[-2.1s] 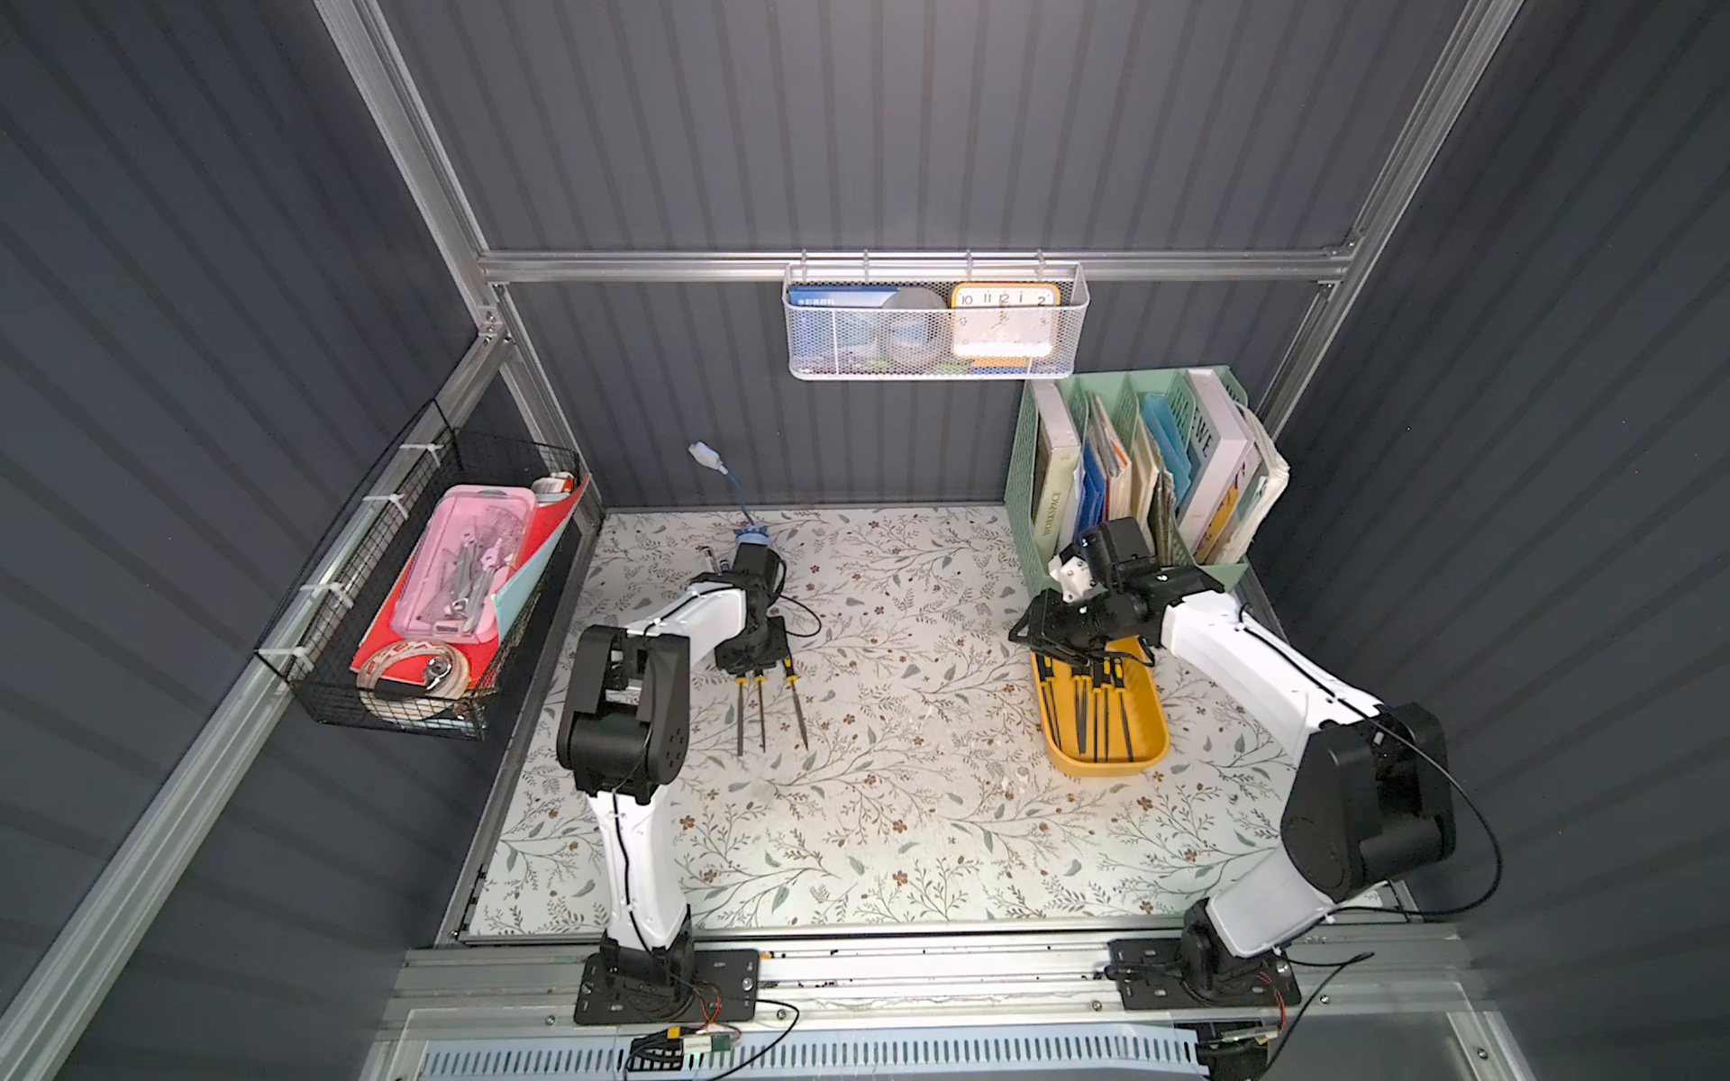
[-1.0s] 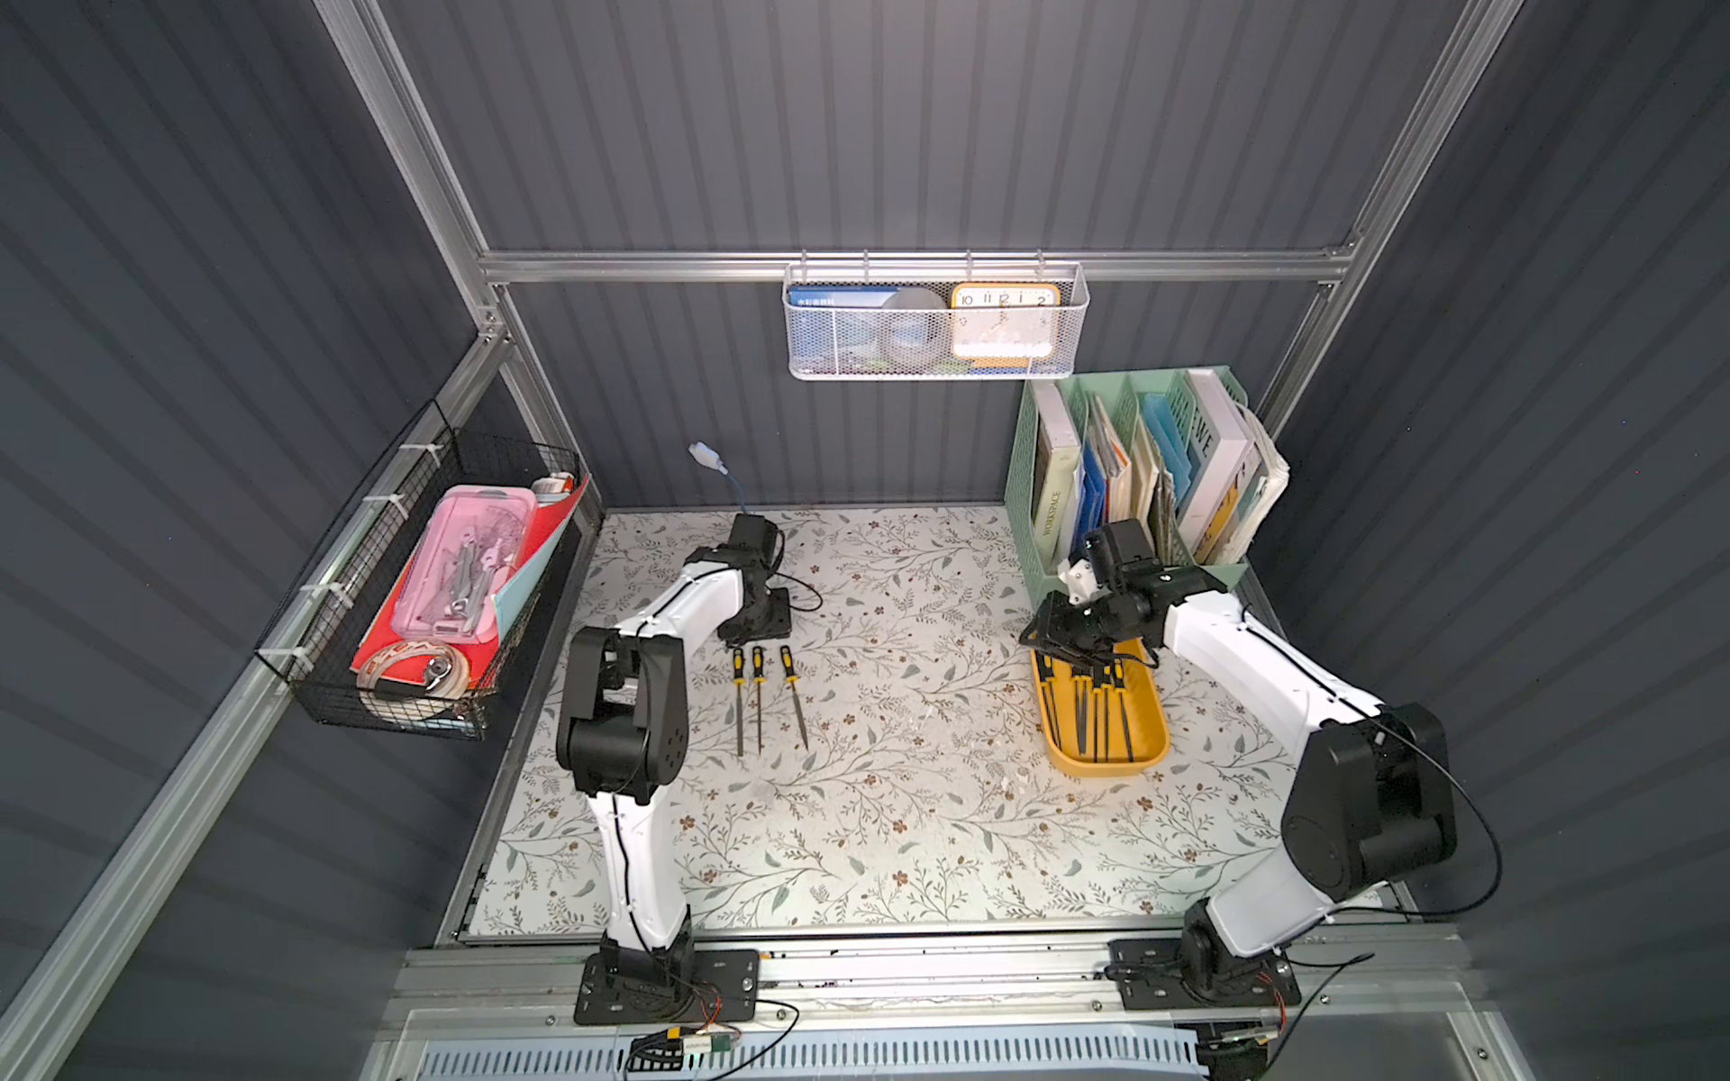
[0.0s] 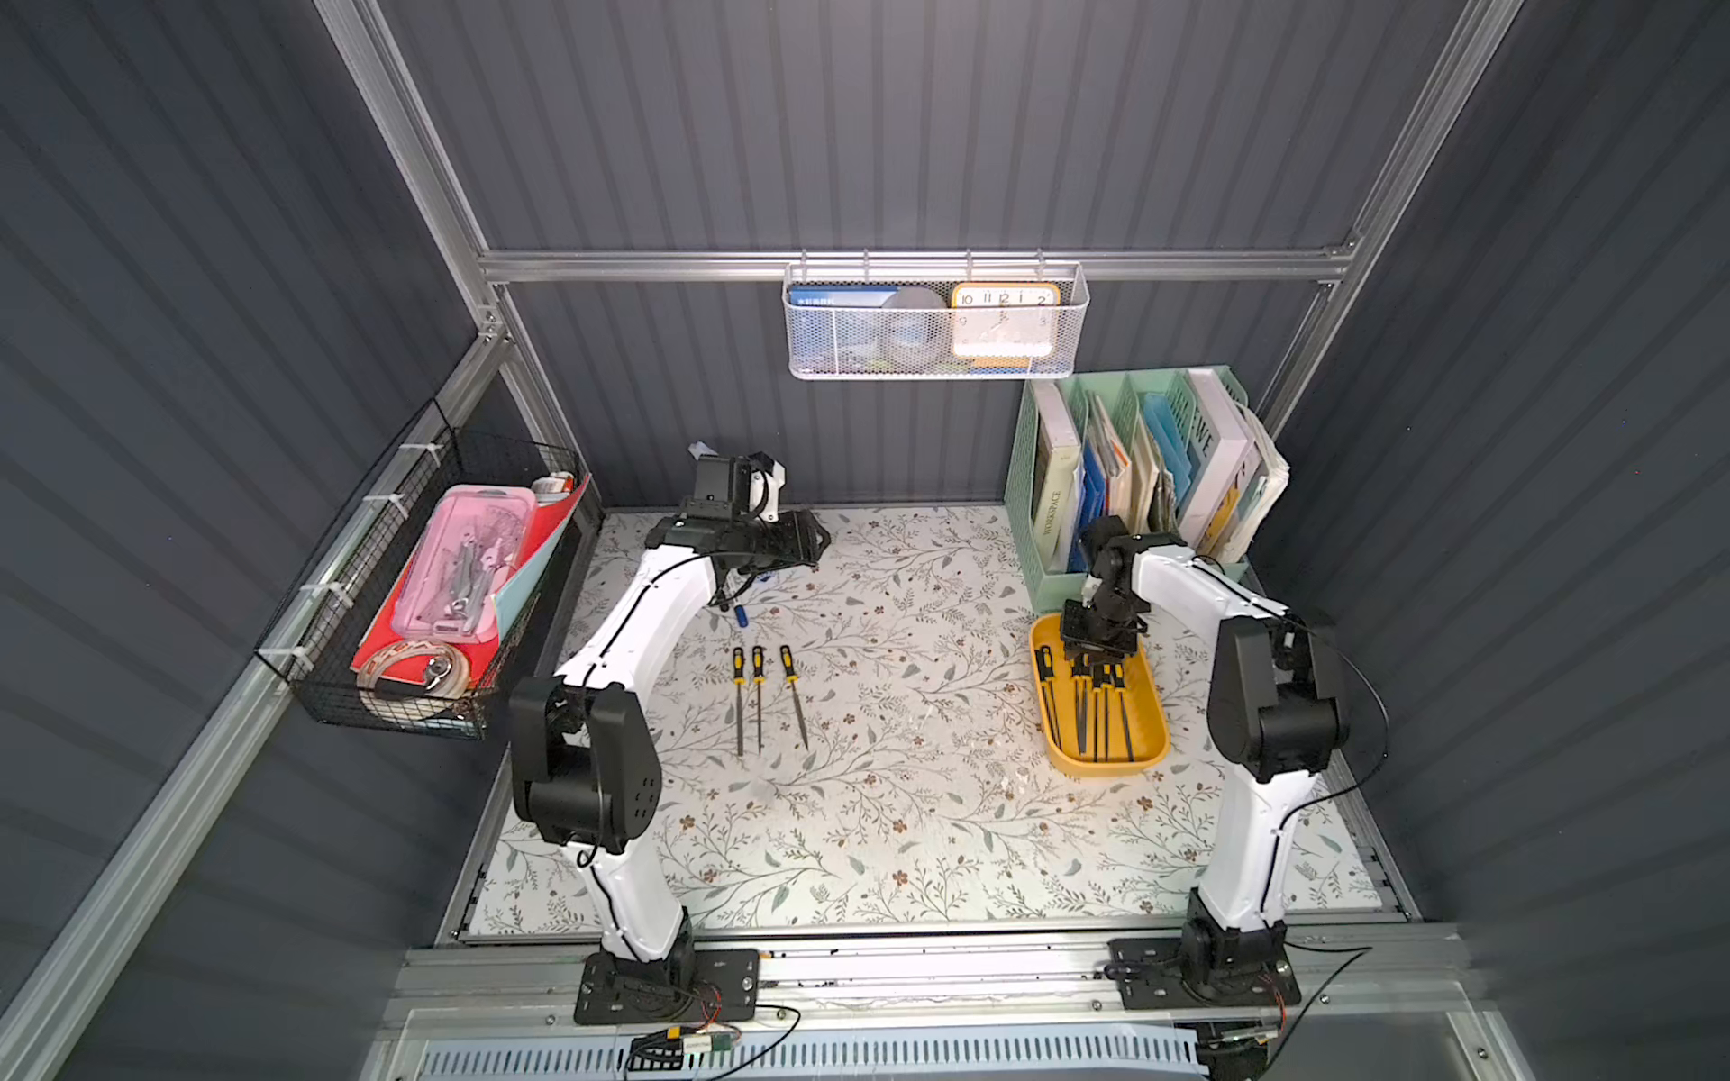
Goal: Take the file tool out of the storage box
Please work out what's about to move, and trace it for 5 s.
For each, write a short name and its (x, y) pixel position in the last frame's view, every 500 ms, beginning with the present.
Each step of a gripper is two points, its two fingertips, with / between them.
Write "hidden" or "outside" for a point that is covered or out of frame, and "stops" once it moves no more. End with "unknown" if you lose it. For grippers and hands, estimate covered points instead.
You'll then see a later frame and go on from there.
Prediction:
file with black and yellow handle: (1078, 703) (1072, 701) (1045, 670) (986, 621) (925, 613) (910, 612) (895, 611) (867, 641) (839, 671) (816, 695) (816, 695)
robot's left gripper: (793, 547)/(827, 539) (786, 562)/(820, 554) (804, 545)/(836, 536) (897, 526)/(913, 524) (921, 541)/(929, 540) (925, 546)/(926, 546) (897, 549)/(901, 547) (833, 630)/(839, 628) (811, 647)/(817, 646) stops
robot's right gripper: (1066, 657)/(1086, 662) (1060, 672)/(1076, 675) (1059, 641)/(1066, 642) (954, 585)/(957, 587) (925, 558)/(926, 560) (916, 563)/(918, 565) (930, 566)/(947, 576) (961, 591)/(989, 605) (961, 601)/(990, 616) (974, 613)/(1007, 628) (1056, 642)/(1089, 654)

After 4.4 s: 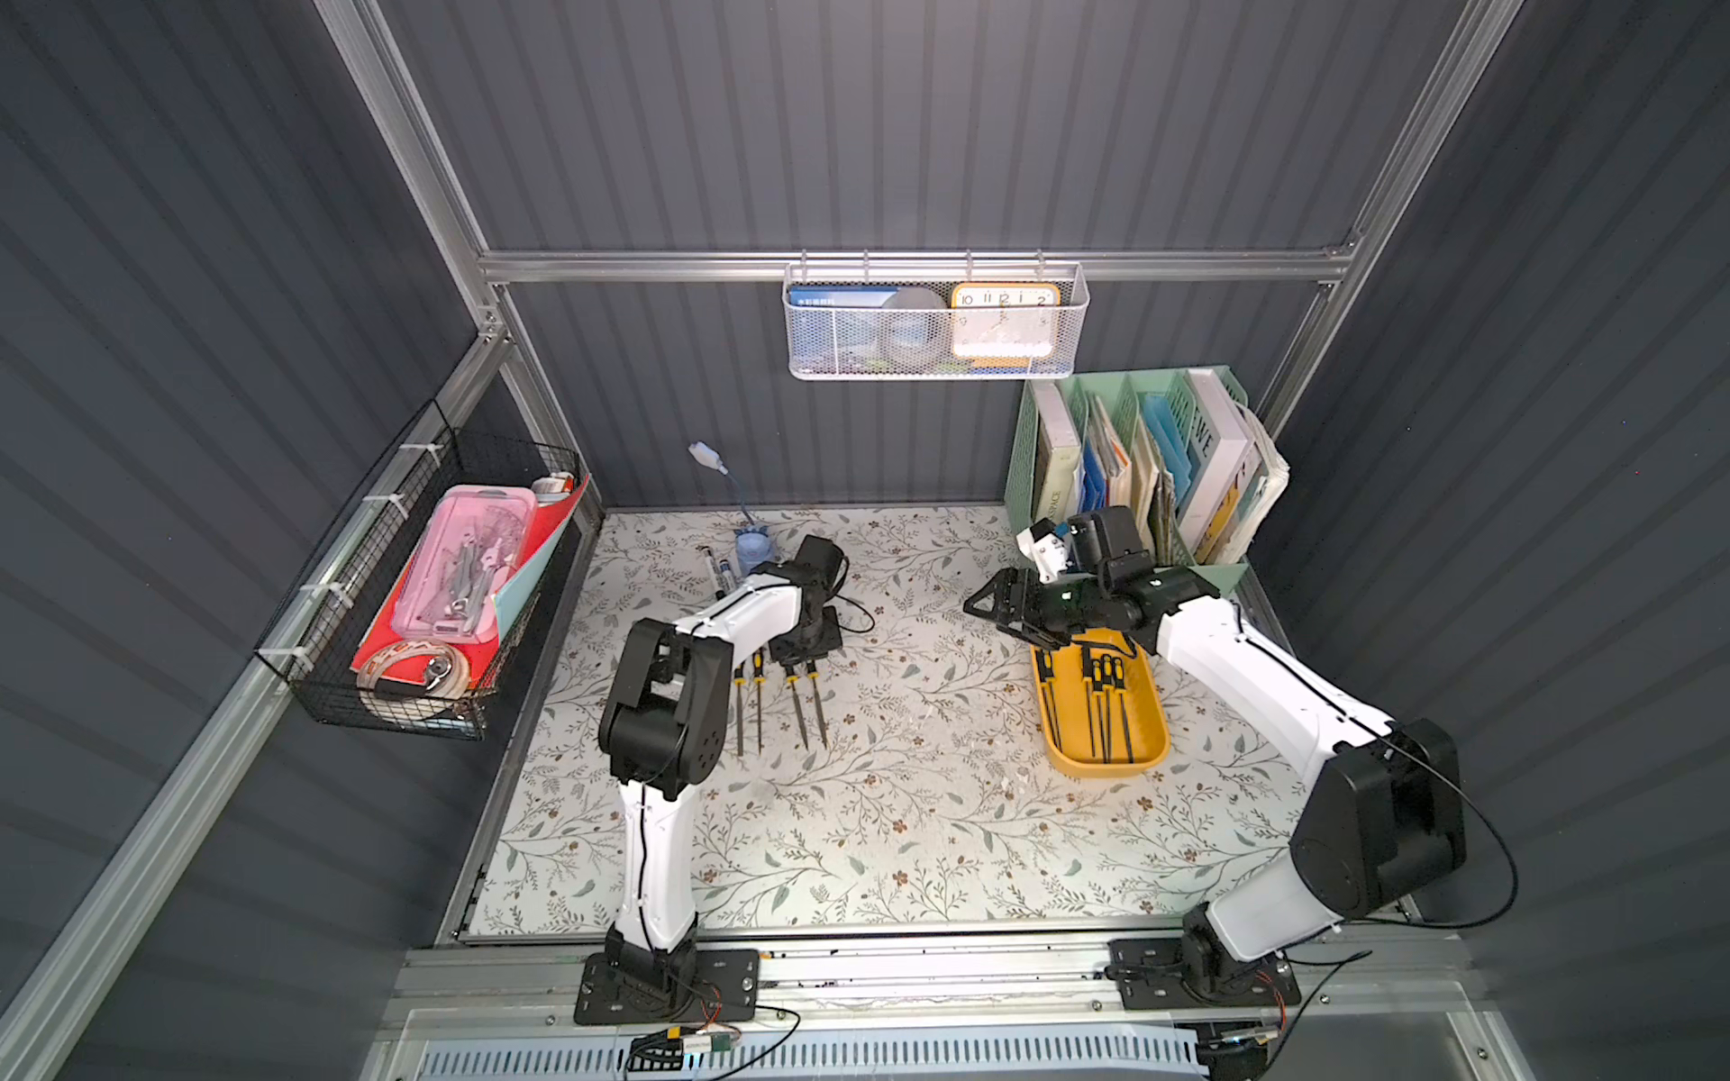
file with black and yellow handle: (1089, 703) (1089, 703) (1089, 703) (1088, 703) (1084, 703) (1081, 703) (1079, 666) (1035, 647) (998, 636) (987, 630) (976, 624)
robot's left gripper: (806, 652)/(813, 651) (798, 653)/(820, 649) (816, 603)/(843, 597) (832, 587)/(859, 580) (832, 587)/(859, 581) (839, 575)/(866, 569) (871, 545)/(897, 539) (921, 566)/(949, 559) (978, 575)/(1003, 574) (991, 583)/(1013, 582) (997, 583)/(1007, 583)
robot's right gripper: (967, 609)/(997, 623) (1042, 636)/(1077, 649) (1073, 651)/(1100, 655) (1072, 653)/(1092, 654) (1074, 658)/(1081, 658) (1069, 659)/(1076, 659) (1073, 623)/(1081, 624) (1056, 576)/(1062, 578) (1016, 569)/(1021, 572) (1011, 550)/(1016, 553) (999, 555)/(1004, 558)

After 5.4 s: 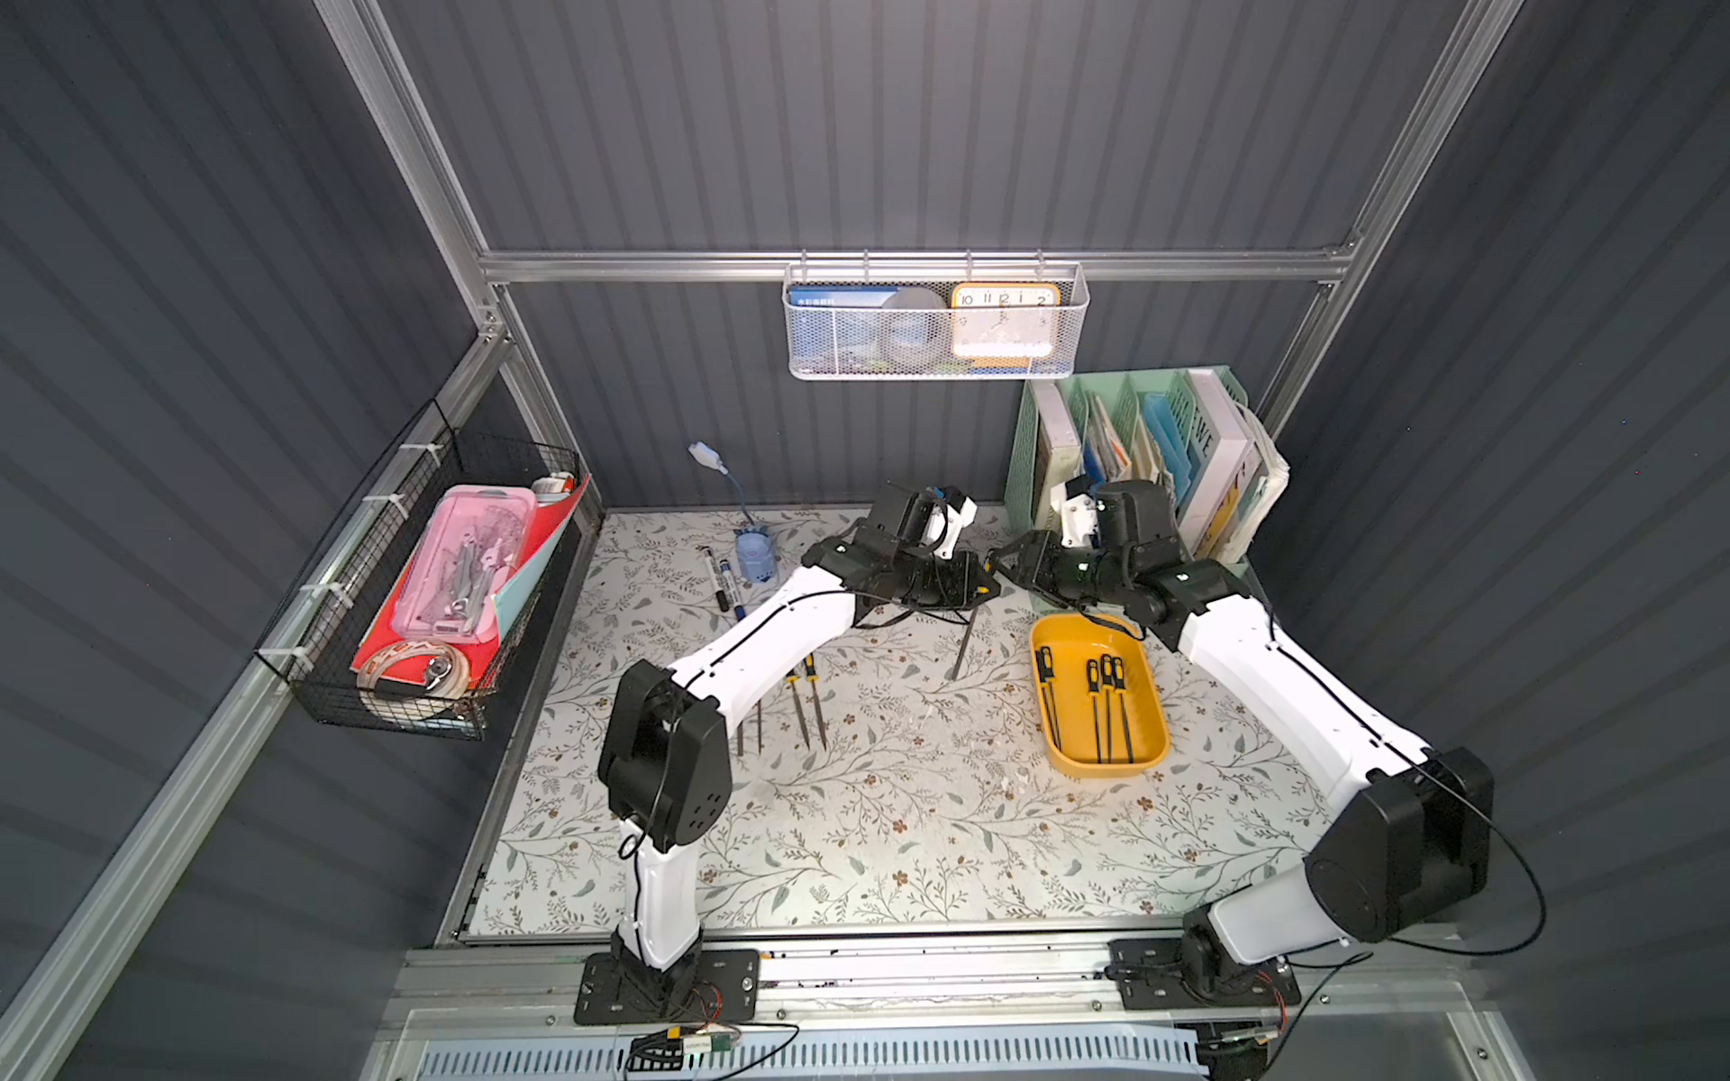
file with black and yellow handle: (970, 624) (892, 689) (852, 689) stops
robot's left gripper: (989, 589)/(995, 589) (895, 665)/(902, 663) (850, 670)/(856, 668) (844, 662)/(853, 659) (834, 662)/(850, 658) (841, 610)/(850, 607) (843, 629)/(843, 629) (842, 643)/(842, 643) (825, 655)/(825, 655) (835, 585)/(840, 584) (853, 545)/(859, 543)
robot's right gripper: (992, 560)/(1011, 569) (1023, 578)/(1057, 593) (1022, 602)/(1058, 616) (1016, 614)/(1051, 628) (1059, 614)/(1092, 628) (1070, 637)/(1092, 645) (1075, 650)/(1085, 654) (1076, 653)/(1084, 657) (1076, 655)/(1084, 658) (1068, 654)/(1084, 660) (1050, 654)/(1067, 659)

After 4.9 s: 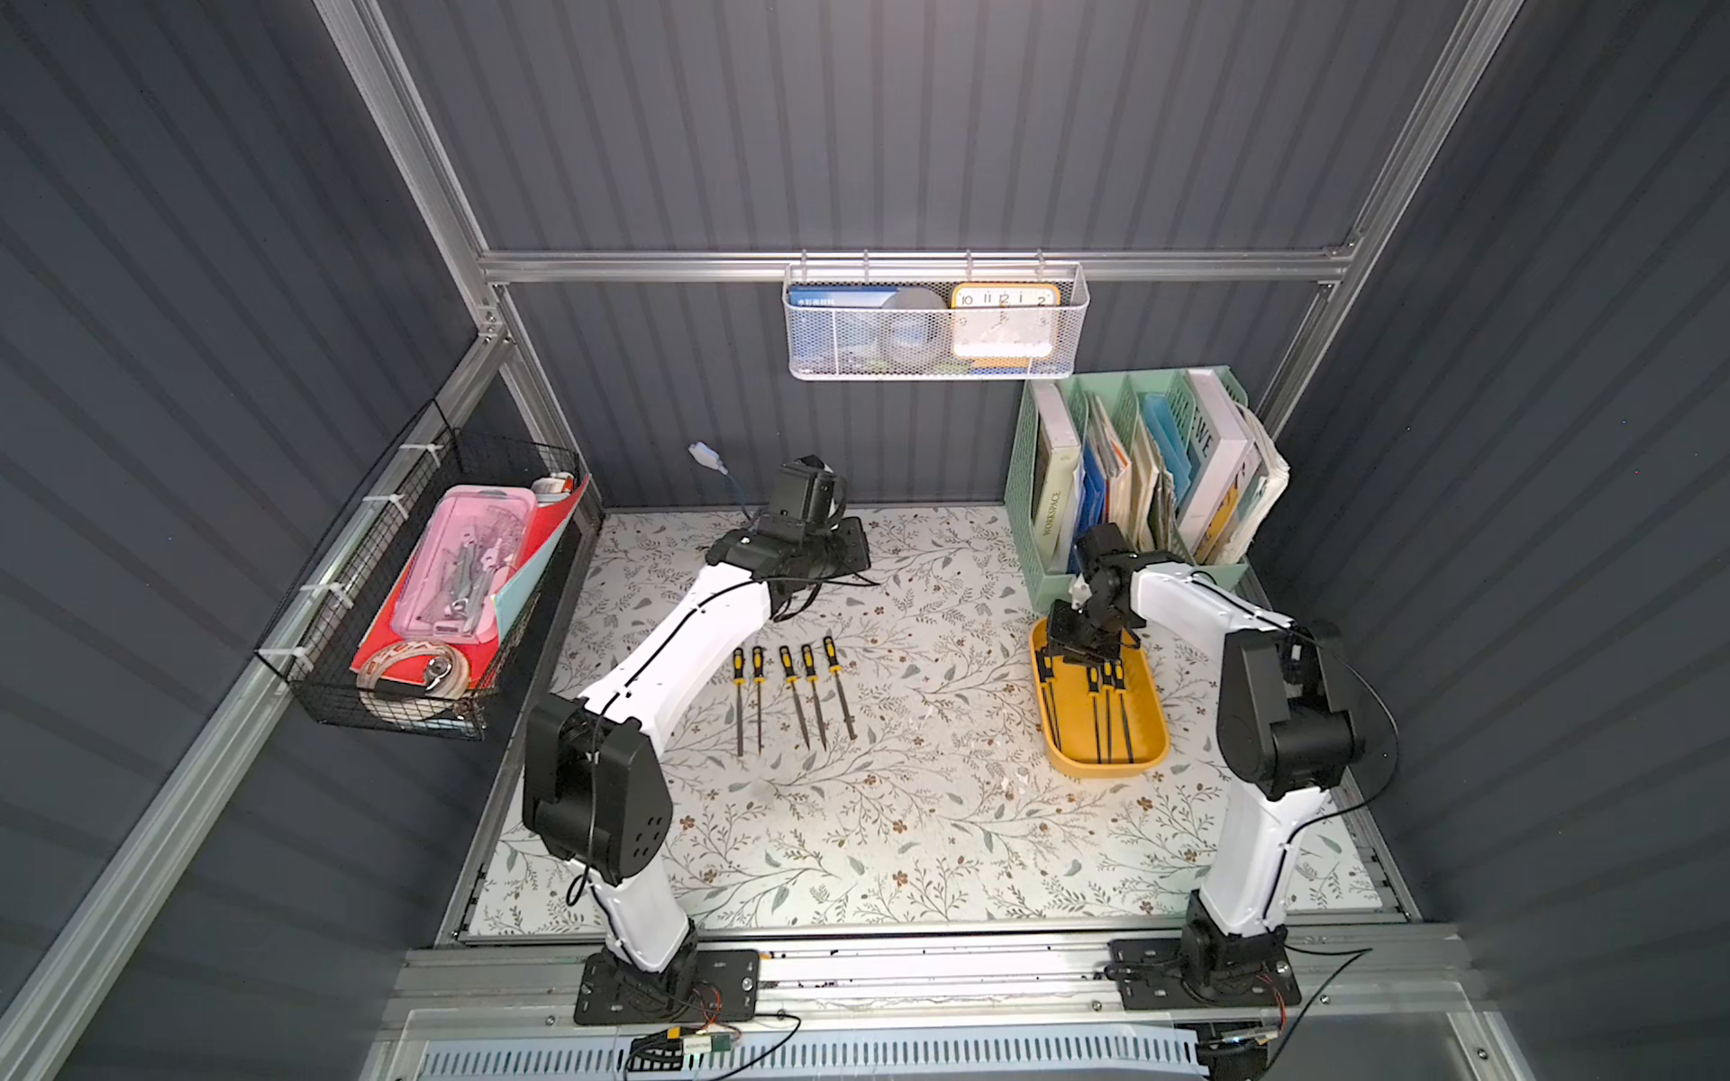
file with black and yellow handle: (1095, 708) (1095, 708) (1092, 708) (1090, 670) (996, 674) (896, 681) (882, 702) stops
robot's left gripper: (852, 544)/(858, 543) (856, 546)/(865, 545) (856, 547)/(865, 545) (861, 531)/(870, 530) (825, 523)/(834, 521) (794, 531)/(803, 528) (796, 544)/(805, 541) (791, 547)/(800, 544) (794, 546)/(803, 542) (841, 538)/(851, 535) (849, 524)/(860, 520)
robot's right gripper: (1047, 652)/(1064, 657) (1075, 657)/(1100, 661) (1075, 679)/(1091, 682) (1084, 634)/(1092, 635) (994, 596)/(1002, 597) (885, 630)/(892, 630) (872, 663)/(880, 663) (864, 667)/(871, 668) (863, 649)/(887, 650) (1048, 610)/(1074, 617) (1084, 666)/(1111, 671)

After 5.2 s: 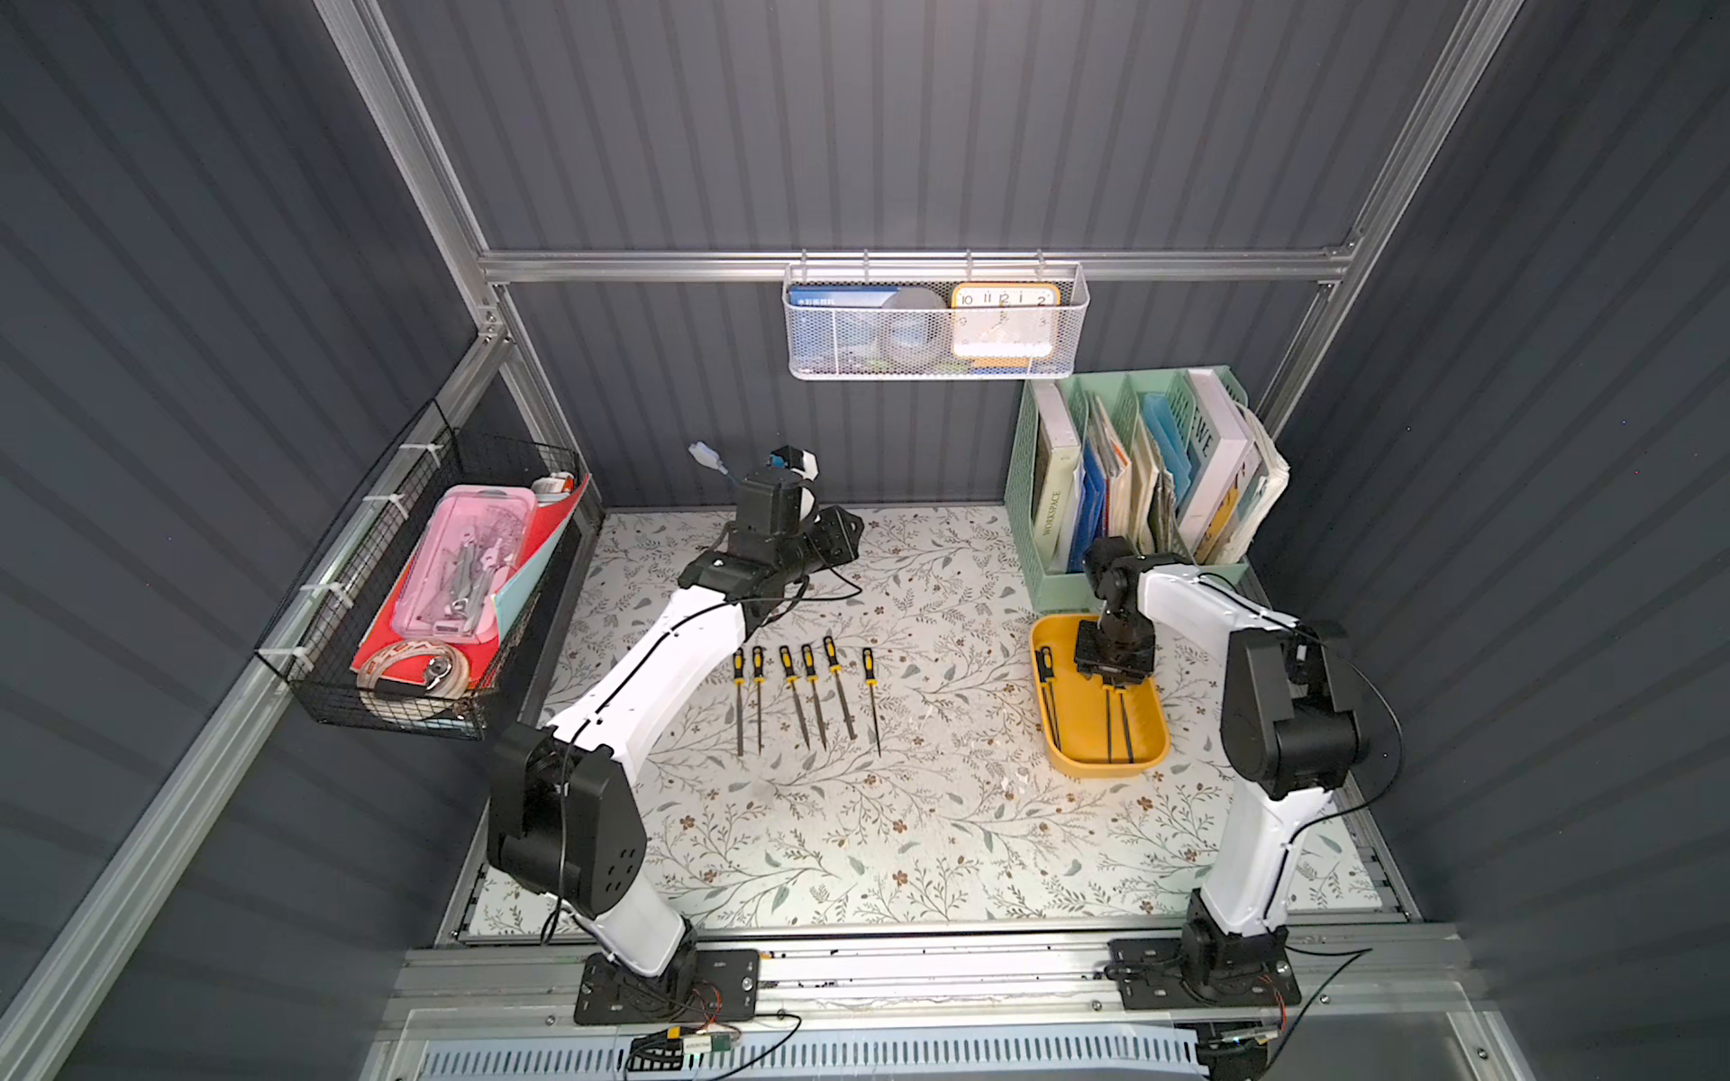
file with black and yellow handle: (1106, 708) (1098, 707) (1073, 693) (980, 655) (905, 690) stops
robot's left gripper: (848, 527)/(860, 523) (844, 530)/(857, 526) (839, 532)/(852, 528) (814, 530)/(827, 525) (810, 526)/(824, 521) (811, 540)/(825, 535) (813, 528)/(829, 523) (826, 512)/(841, 508) stops
robot's right gripper: (1088, 676)/(1116, 681) (1086, 679)/(1108, 681) (1090, 665)/(1097, 666) (959, 612)/(966, 612) (898, 651)/(904, 651) (888, 662)/(894, 662) (885, 655)/(902, 655) (1052, 612)/(1072, 616) (1097, 667)/(1121, 670) stops

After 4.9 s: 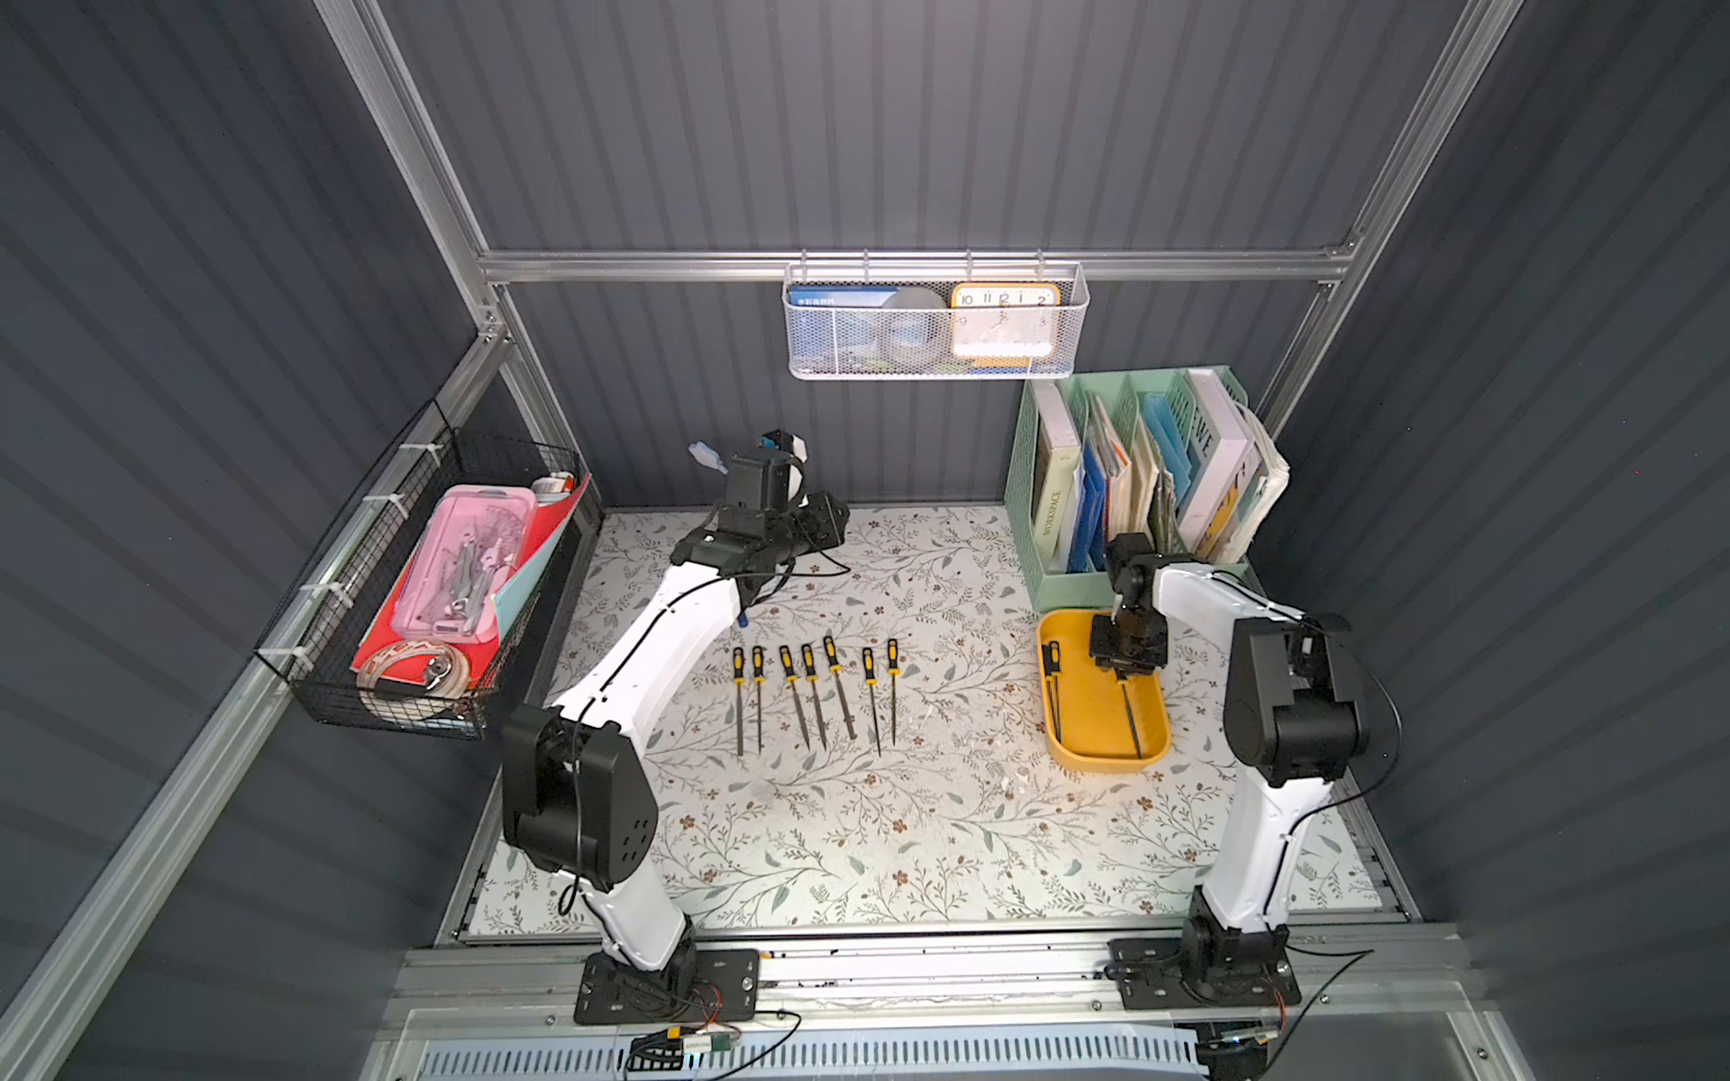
file with black and yellow handle: (1127, 705) (1108, 703) (1108, 703) (1101, 684) (1054, 666) (941, 682) (920, 689) stops
robot's right gripper: (1103, 669)/(1122, 671) (1079, 667)/(1102, 670) (1074, 651)/(1101, 653) (1081, 669)/(1089, 670) (1045, 584)/(1054, 585) (935, 635)/(944, 636) (914, 649)/(922, 649) (904, 644)/(925, 645) (1035, 601)/(1050, 604) (1064, 656)/(1087, 662) (1046, 651)/(1067, 657)

